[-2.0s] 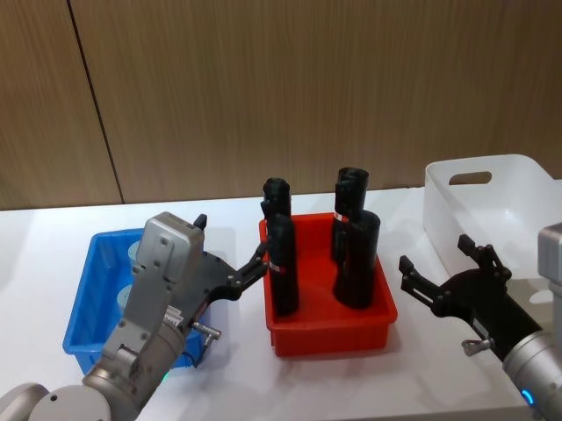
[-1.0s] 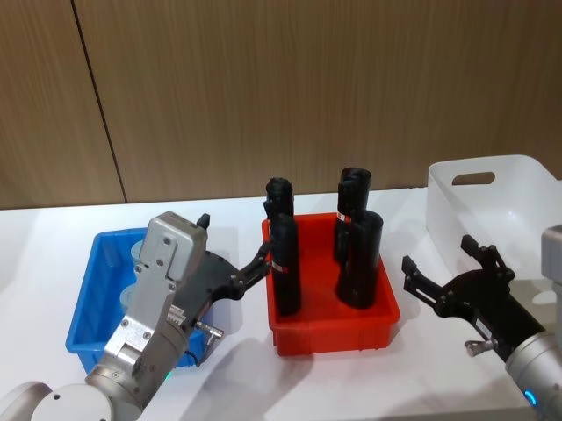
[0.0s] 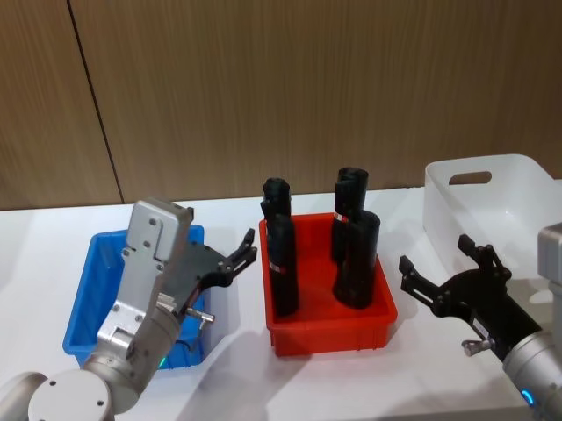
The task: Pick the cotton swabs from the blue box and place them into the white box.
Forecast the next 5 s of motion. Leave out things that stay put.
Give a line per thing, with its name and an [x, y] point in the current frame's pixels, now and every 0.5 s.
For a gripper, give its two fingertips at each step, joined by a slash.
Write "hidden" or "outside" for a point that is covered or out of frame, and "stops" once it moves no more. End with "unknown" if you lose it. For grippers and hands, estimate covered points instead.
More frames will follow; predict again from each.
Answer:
cotton swab jar with blue lid: hidden hidden [140, 312] [140, 312] [140, 312] [140, 312] [145, 295] [168, 266] [208, 235] [249, 216] [288, 204]
robot's left gripper: [188, 217]/[246, 237] [154, 229]/[211, 239] [133, 264]/[187, 267] [118, 290]/[171, 290] [111, 300]/[163, 300] [117, 304]/[158, 305] [124, 287]/[158, 291] [149, 251]/[184, 258] [191, 220]/[225, 230] [245, 189]/[276, 203] [300, 171]/[327, 188]

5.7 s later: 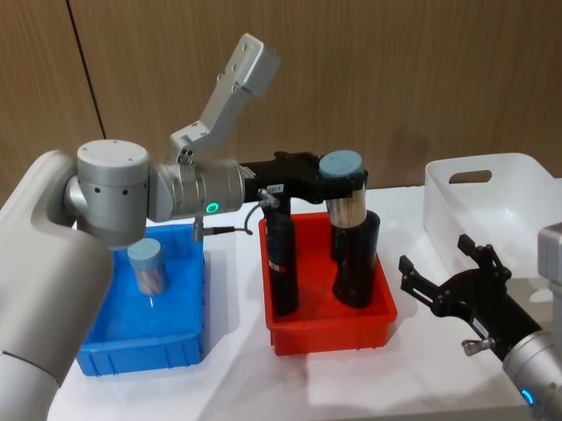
cotton swab jar with blue lid: [343, 188] [349, 187] [351, 187] [353, 187] [354, 187] [352, 187] [351, 187] [352, 186] [353, 184] [355, 182] [386, 179]
robot's left gripper: [332, 166]/[357, 183] [338, 165]/[362, 182] [339, 165]/[363, 182] [340, 165]/[364, 182] [340, 165]/[364, 182] [340, 165]/[364, 182] [340, 165]/[364, 182] [340, 165]/[364, 182] [338, 164]/[365, 183] [333, 161]/[370, 187] [333, 161]/[370, 187]
robot's right gripper: [404, 259]/[460, 239] [401, 258]/[458, 236] [379, 258]/[431, 229] [363, 246]/[411, 216] [354, 231]/[400, 203] [343, 223]/[388, 195] [337, 216]/[381, 188] [332, 209]/[368, 186] [332, 203]/[360, 185] [333, 199]/[361, 182] [349, 201]/[377, 185]

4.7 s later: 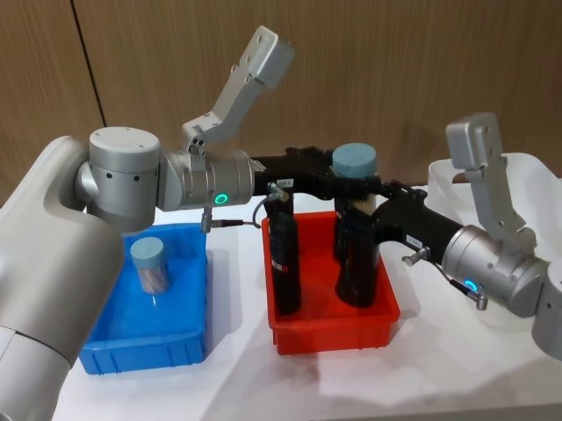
cotton swab jar with blue lid: [356, 182] [406, 178] [457, 173] [499, 178] [511, 214] [523, 251] [528, 275] [530, 282] stops
robot's left gripper: [333, 161]/[370, 187] [333, 161]/[370, 187] [333, 161]/[369, 187] [333, 161]/[370, 187] [333, 161]/[370, 187] [333, 161]/[370, 187] [333, 161]/[370, 187] [333, 161]/[370, 187] [333, 161]/[370, 187] [333, 161]/[370, 187] [315, 170]/[353, 198]
robot's right gripper: [336, 199]/[364, 182] [365, 201]/[394, 186] [423, 192]/[455, 180] [489, 182]/[523, 173] [515, 185]/[550, 178] [519, 195]/[558, 187] [512, 200]/outside [510, 198]/outside [510, 198]/[560, 189] [509, 197]/[560, 189] [495, 205]/[547, 194]

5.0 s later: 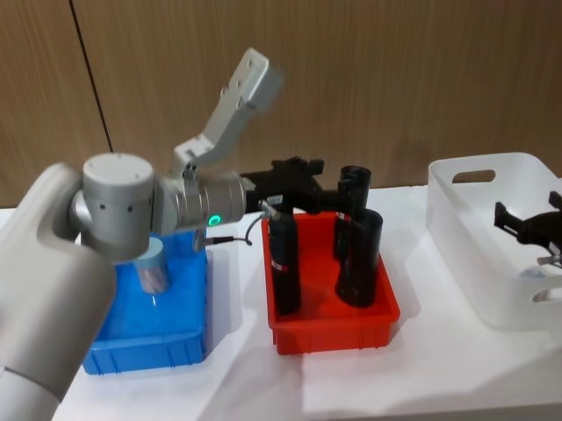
robot's left gripper: [315, 170]/[353, 198] [284, 185]/[326, 215] [256, 198]/[302, 228] [228, 211]/[279, 240] [204, 223]/[261, 249] stops
robot's right gripper: [495, 205]/[547, 194] [465, 221]/[518, 207] [434, 240]/[488, 222] [407, 256]/[463, 236] [404, 259]/[460, 239] [404, 259]/[460, 239] [404, 259]/[460, 239] [404, 259]/[460, 239] [400, 259]/[454, 237] [387, 256]/[437, 232] [377, 251]/[421, 228]

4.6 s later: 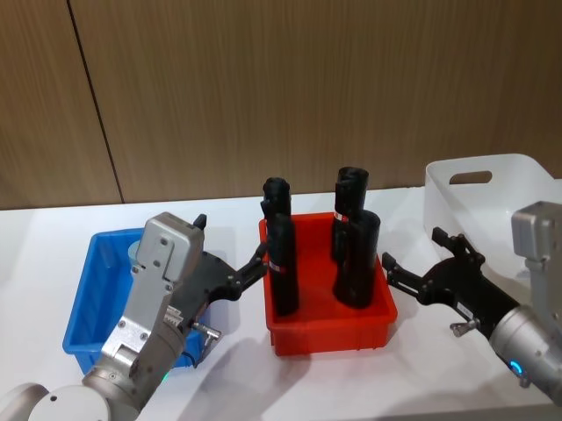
black trash bag roll: [357, 259] [357, 259] [358, 259] [359, 259] [357, 258] [357, 258] [357, 258] [355, 258] [353, 258] [351, 259] [359, 233]
robot's right gripper: [385, 256]/[433, 231] [375, 249]/[419, 226] [369, 241]/[410, 220] [367, 233]/[406, 215] [364, 230]/[401, 213] [361, 229]/[396, 212] [353, 229]/[386, 211] [341, 232]/[373, 213] [336, 232]/[360, 218] [339, 226]/[354, 217] [347, 199]/[360, 191]

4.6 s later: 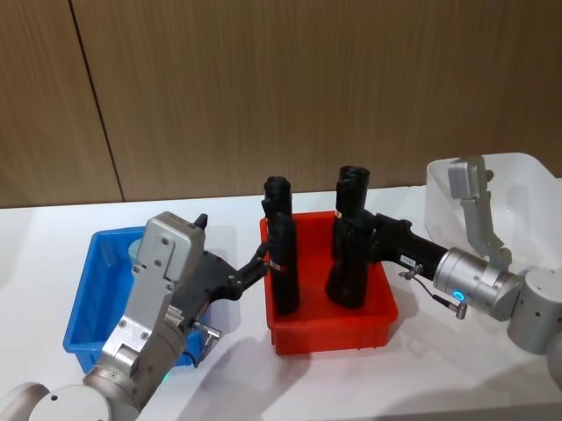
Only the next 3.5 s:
black trash bag roll: [350, 259] [361, 227] [385, 191] [438, 158] [504, 147] [535, 166] [512, 200] [488, 235]
robot's right gripper: [340, 222]/[355, 213] [349, 193]/[362, 185] [375, 149]/[390, 142] [433, 112]/[451, 106] [507, 97]/[528, 92] [547, 119]/outside [538, 133]/outside [534, 135]/outside

